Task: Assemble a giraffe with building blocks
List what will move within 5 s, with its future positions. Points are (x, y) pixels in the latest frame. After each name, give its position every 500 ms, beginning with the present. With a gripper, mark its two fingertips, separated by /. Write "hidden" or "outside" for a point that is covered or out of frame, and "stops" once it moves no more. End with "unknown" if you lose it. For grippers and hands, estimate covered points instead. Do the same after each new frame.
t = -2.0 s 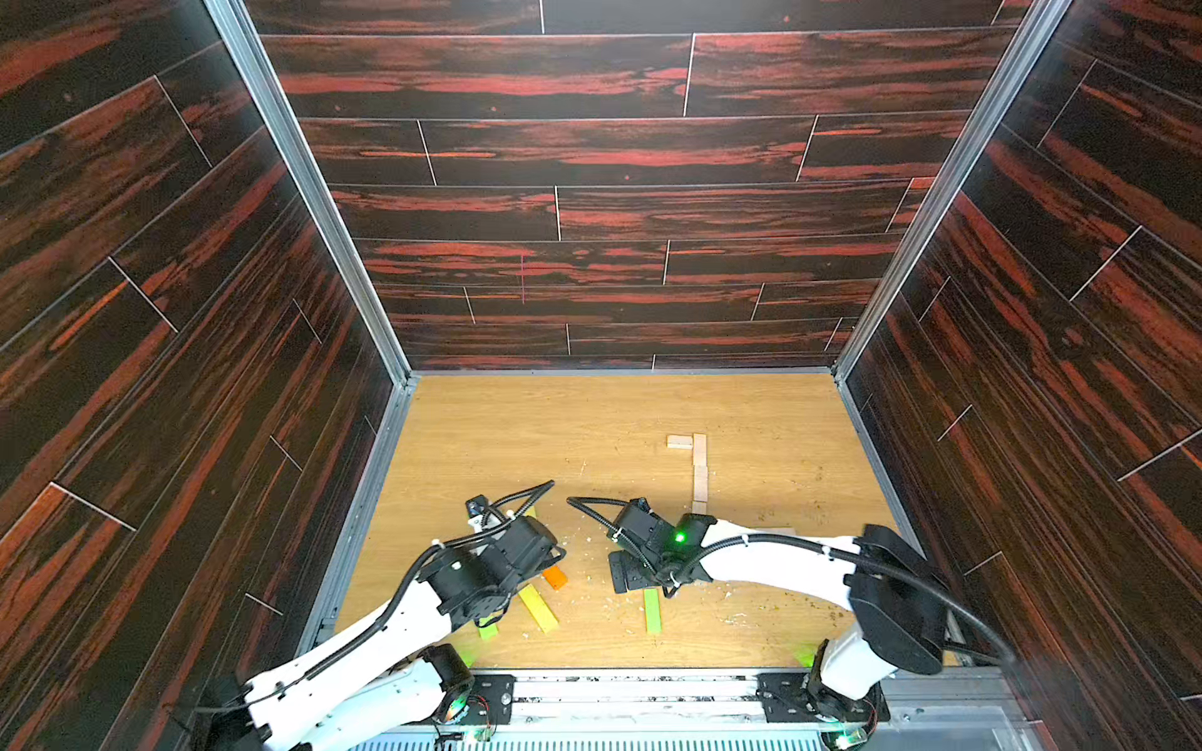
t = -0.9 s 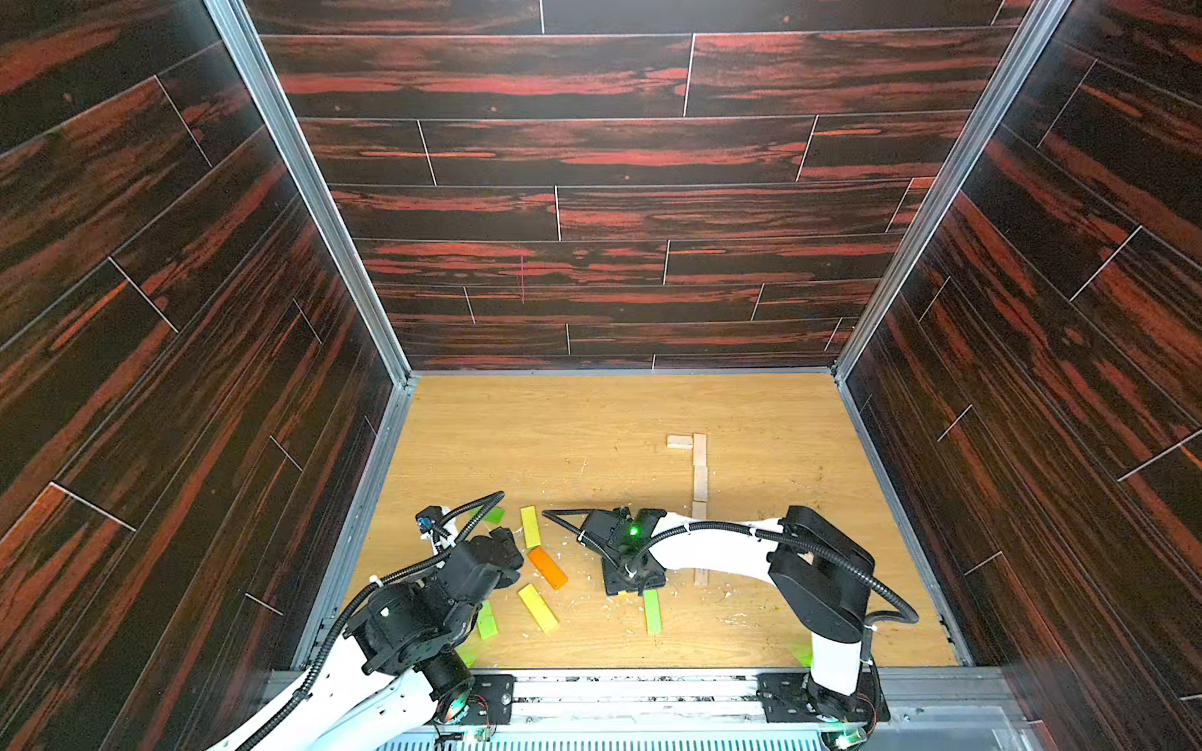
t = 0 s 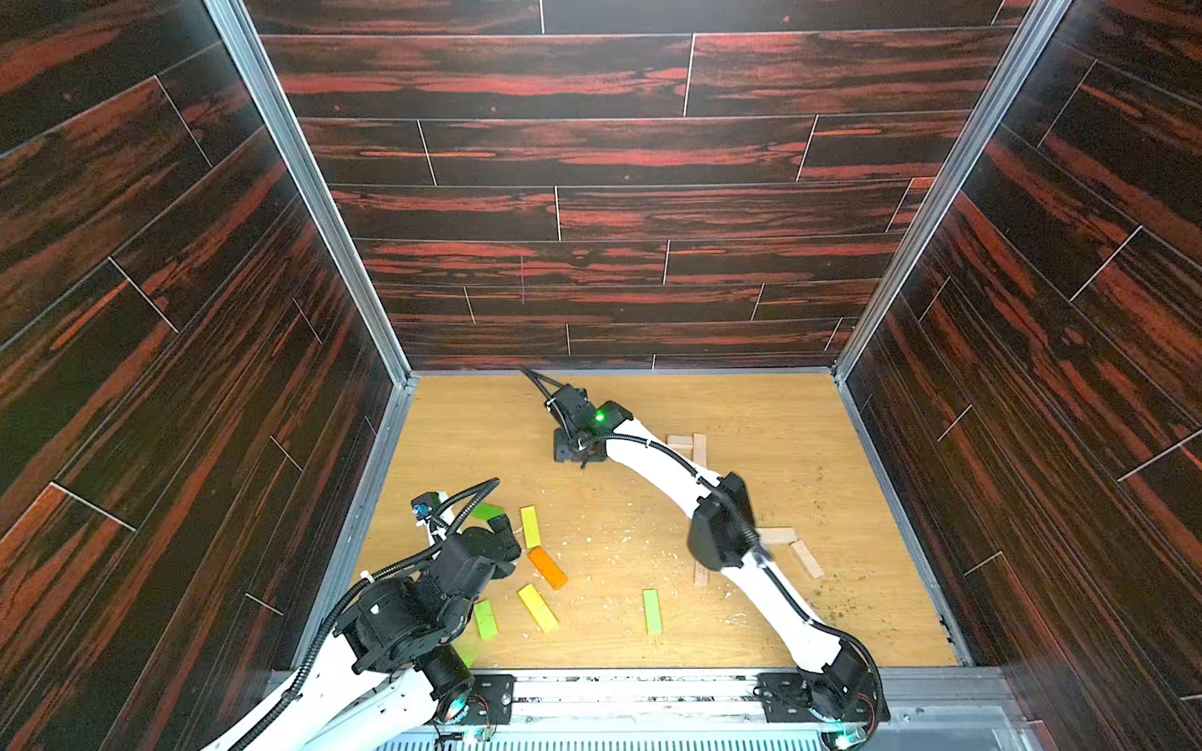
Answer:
robot's left gripper: (456, 544)/(506, 519) (460, 541)/(510, 517) (460, 541)/(510, 517) (461, 542)/(510, 519) (459, 542)/(509, 519) (457, 545)/(507, 521) (459, 545)/(509, 522) (497, 535)/(544, 520) (508, 542)/(544, 535) (519, 543)/(540, 540) (523, 539)/(537, 538)
robot's right gripper: (559, 442)/(585, 442) (553, 432)/(577, 433) (548, 434)/(571, 436) (546, 433)/(571, 436) (544, 434)/(572, 437) (544, 431)/(574, 435) (558, 400)/(594, 400) (659, 495)/(692, 489) (689, 529)/(720, 525) stops

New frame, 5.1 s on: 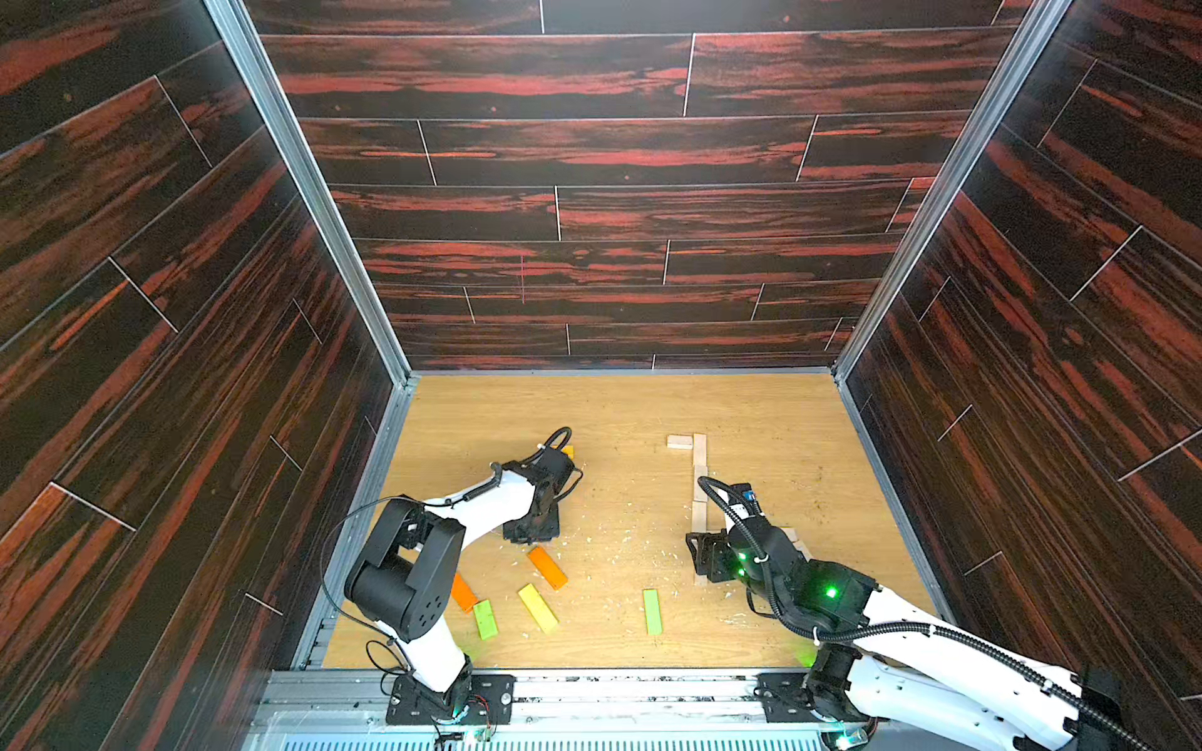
robot's left gripper: (525, 536)/(539, 535) (583, 485)/(597, 486) (578, 480)/(591, 482) (569, 479)/(591, 482) (574, 481)/(587, 482) (576, 477)/(589, 478) (574, 477)/(587, 477) (574, 477)/(587, 477) (569, 476)/(582, 475) (563, 476)/(586, 475) (539, 464)/(572, 460)

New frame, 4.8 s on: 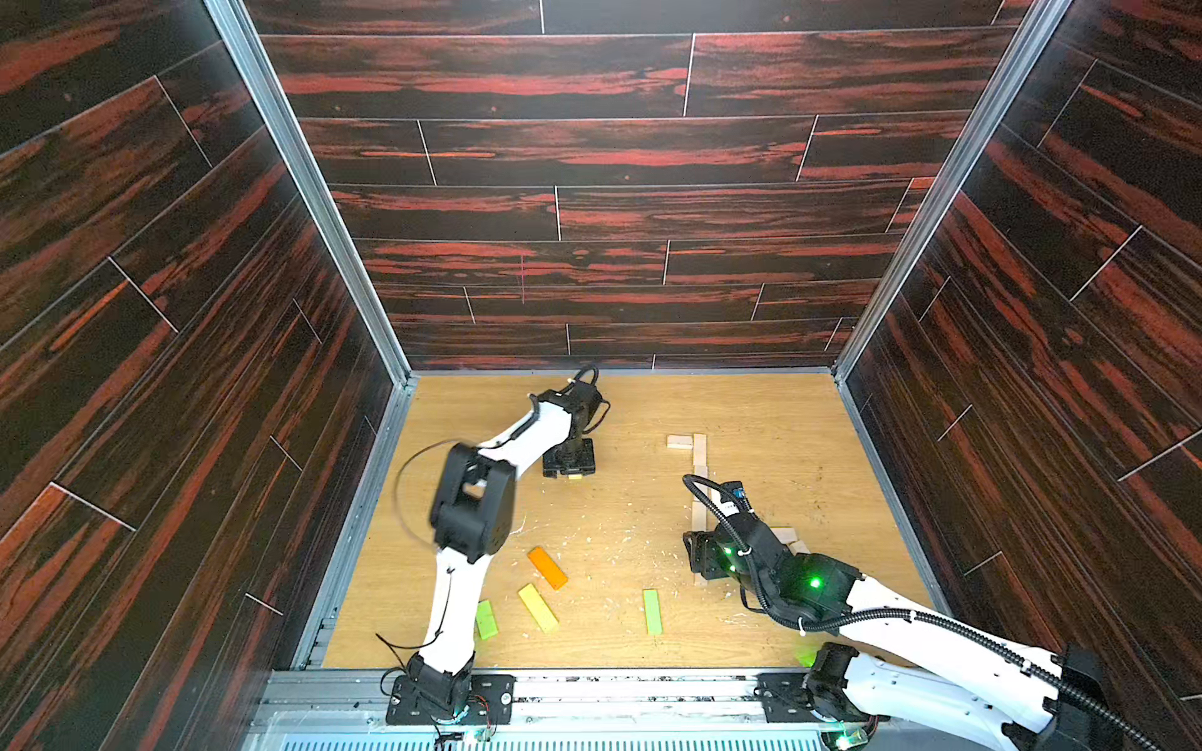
orange block: (547, 567) (547, 567) (547, 567) (547, 567) (547, 567) (550, 562) (560, 550) (569, 538) (575, 531) hidden hidden
robot's left gripper: (559, 475)/(585, 473) (488, 493)/(533, 482) (509, 558)/(558, 545) (526, 577)/(572, 563) (534, 579)/(575, 565) (555, 572)/(571, 568) (571, 545)/(585, 545) (558, 536)/(592, 536) (568, 547)/(586, 547) (568, 529)/(582, 530) (564, 534)/(583, 534)
robot's right gripper: (687, 534)/(720, 531) (684, 538)/(717, 534) (681, 540)/(713, 536) (673, 543)/(705, 537) (618, 599)/(640, 571) (620, 598)/(642, 569) (628, 588)/(652, 561) stops

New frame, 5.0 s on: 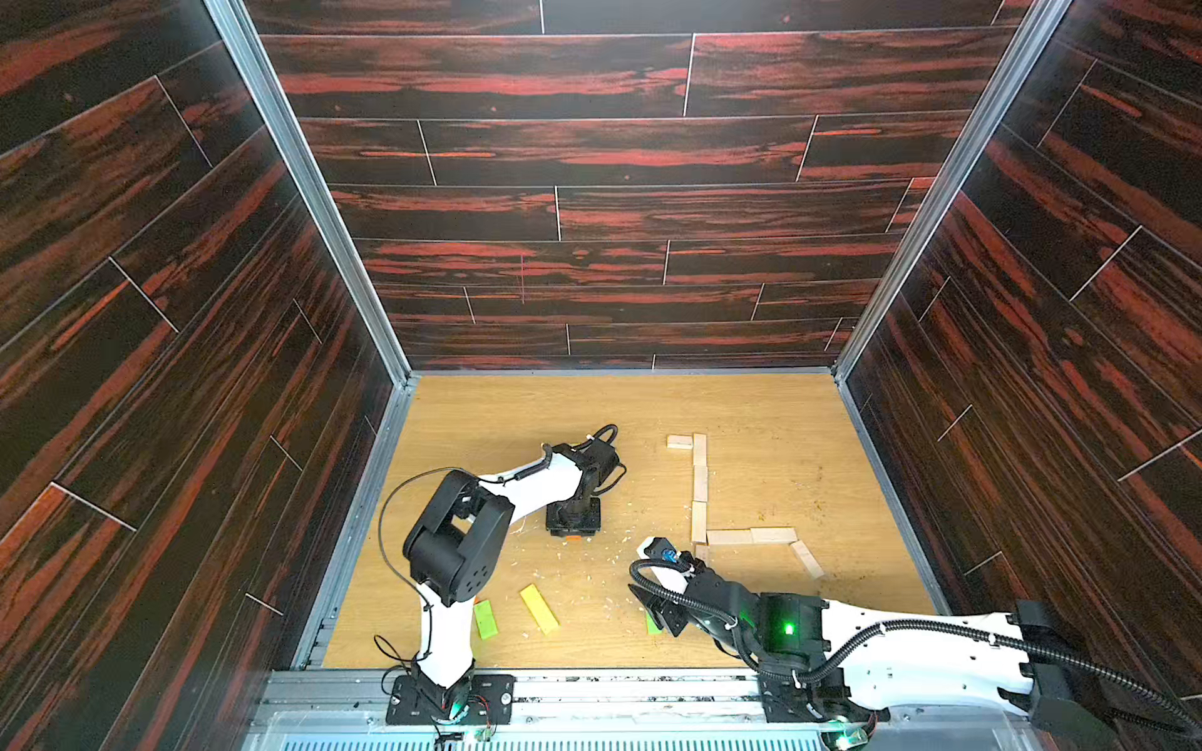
orange block: hidden (573, 520) (575, 511) (576, 504) stops
robot's left gripper: (564, 534)/(583, 534) (567, 523)/(585, 523) (570, 514)/(584, 514) (571, 506)/(584, 505) (571, 505)/(584, 504) (570, 502)/(584, 501) (571, 499)/(585, 498) (569, 498)/(589, 497) (561, 494)/(587, 492) (505, 521)/(552, 512) (509, 590)/(559, 574)

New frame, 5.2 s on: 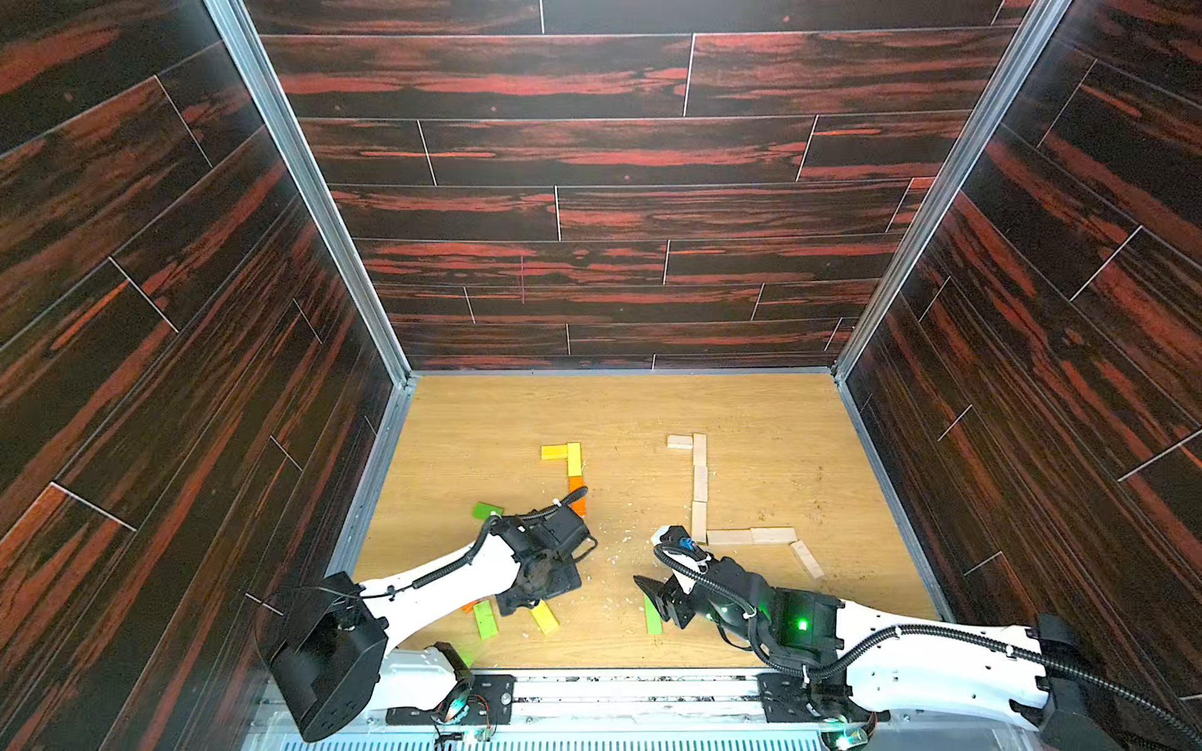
yellow block: (539, 608) (541, 610) (569, 590) (583, 564) (578, 556) (577, 549) (578, 542) stops
robot's left gripper: (517, 600)/(565, 582) (528, 620)/(563, 605) (565, 596)/(580, 593) (575, 565)/(590, 566) (571, 561)/(586, 562) (575, 553)/(590, 553) (573, 546)/(587, 546) stops

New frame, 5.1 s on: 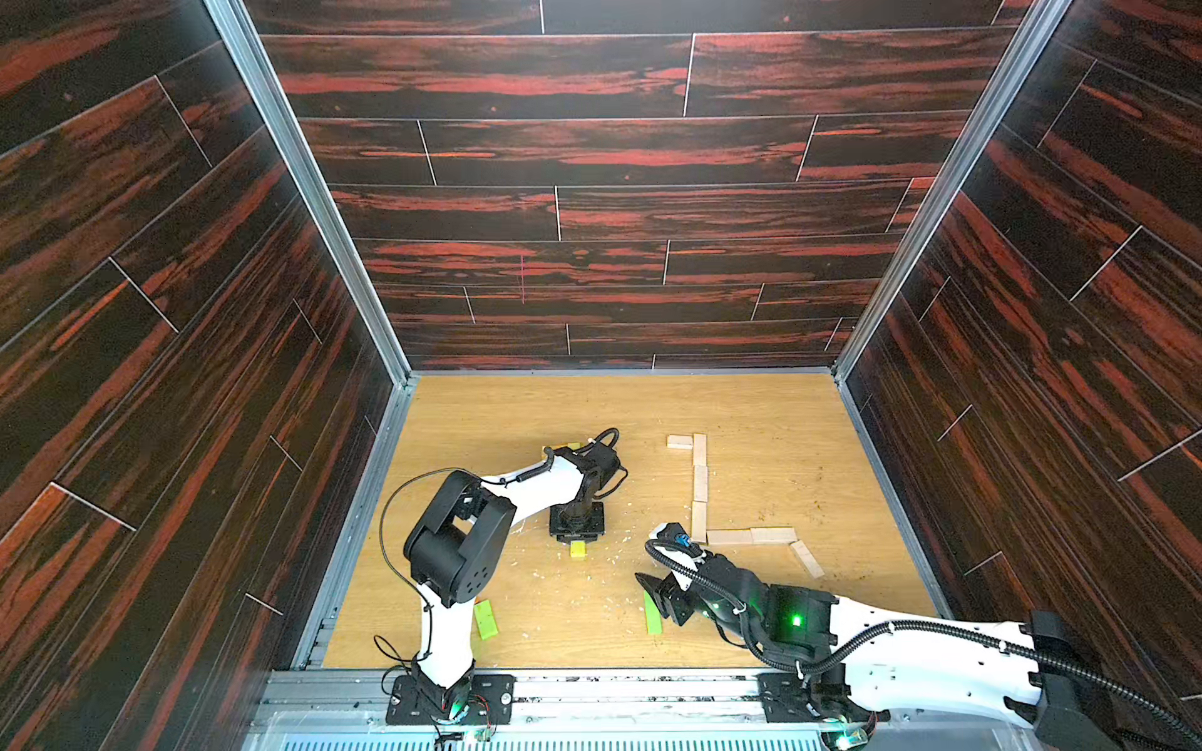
robot's left gripper: (572, 541)/(586, 540) (568, 538)/(590, 538) (558, 515)/(588, 513) (500, 507)/(538, 501) (461, 556)/(509, 541) (443, 573)/(490, 549) (442, 552)/(479, 518) (466, 541)/(489, 505) (473, 529)/(492, 500) (480, 519)/(488, 508) (511, 488)/(526, 481)
robot's right gripper: (640, 572)/(664, 550) (639, 572)/(664, 550) (637, 570)/(662, 548) (636, 566)/(662, 547) (646, 590)/(672, 579) (631, 604)/(657, 593) (620, 603)/(643, 587) (624, 605)/(647, 588) (626, 602)/(649, 585) (629, 600)/(651, 584) (645, 583)/(669, 568)

